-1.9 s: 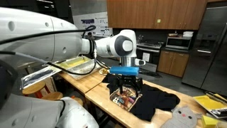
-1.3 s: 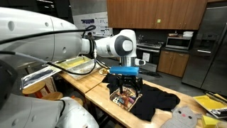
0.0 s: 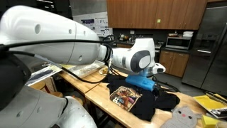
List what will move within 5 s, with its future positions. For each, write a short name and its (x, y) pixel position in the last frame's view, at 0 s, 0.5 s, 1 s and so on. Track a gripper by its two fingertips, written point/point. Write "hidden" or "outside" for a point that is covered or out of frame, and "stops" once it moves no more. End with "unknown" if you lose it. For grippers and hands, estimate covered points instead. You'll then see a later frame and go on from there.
robot gripper: (140, 96)/(155, 102) (146, 96)/(160, 102) (148, 97)/(162, 103) (150, 98)/(164, 104) (153, 102)/(166, 109) (154, 108)/(167, 116) (155, 112)/(166, 122) (157, 114)/(168, 125) (159, 117)/(170, 127) (159, 118)/(169, 127) (160, 115)/(170, 125)

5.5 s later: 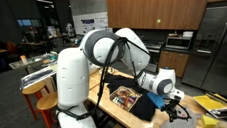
robot gripper: (162, 111)/(171, 122) (165, 108)/(174, 117) (166, 105)/(176, 113) (166, 104)/(175, 111) (165, 102)/(174, 108) (165, 103)/(173, 109) (165, 105)/(173, 110) (166, 105)/(172, 109) (168, 106)/(171, 108) (170, 105)/(173, 108) (172, 105)/(174, 107)

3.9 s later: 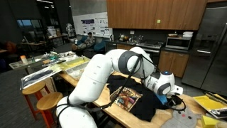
robot gripper: (168, 106)/(171, 108) (170, 105)/(172, 108) (171, 105)/(173, 107) (172, 105)/(174, 106) (171, 105)/(173, 106) (170, 104)/(172, 105) (168, 104)/(172, 106) (165, 102)/(174, 108) (163, 102)/(174, 108) (164, 103)/(171, 108) (167, 105)/(169, 106)

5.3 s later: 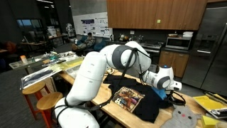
black printed t-shirt: (142, 97) (141, 96) (139, 96) (136, 96) stops
grey cat-shaped cloth: (181, 120) (176, 117) (169, 115) (165, 114) stops
robot gripper: (169, 103)/(171, 104) (169, 99)/(171, 101) (165, 96)/(166, 97) (159, 94)/(161, 96) (156, 95)/(157, 96) (155, 96)/(157, 97) (158, 104)/(160, 105) (157, 108)/(159, 109) (157, 104)/(159, 105) stops

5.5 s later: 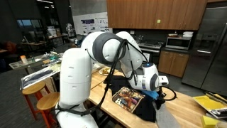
grey cat-shaped cloth: (165, 115) (165, 115) (165, 115) (165, 115) (165, 115) (165, 115) (165, 115) (165, 115) (166, 116) (170, 117) (173, 118)
robot gripper: (157, 102)/(159, 103) (155, 99)/(162, 103) (155, 86)/(165, 92) (154, 88)/(165, 93) (154, 94)/(166, 98) (157, 103)/(168, 108) (159, 109)/(169, 114) (159, 111)/(168, 118) (158, 113)/(167, 120) (163, 115)/(172, 122) (167, 118)/(176, 124)

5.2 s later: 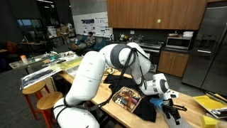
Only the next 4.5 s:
grey cat-shaped cloth: (175, 118) (178, 120) (181, 122) (182, 123) (181, 120) stops
robot gripper: (168, 118)/(178, 124) (175, 124)/(184, 127) (180, 127)/(189, 127) (186, 127)/(195, 127) (188, 125)/(198, 127) (184, 120)/(194, 127) (175, 110)/(183, 114) (167, 109)/(172, 113) (168, 110)/(172, 113) (169, 111)/(172, 113)

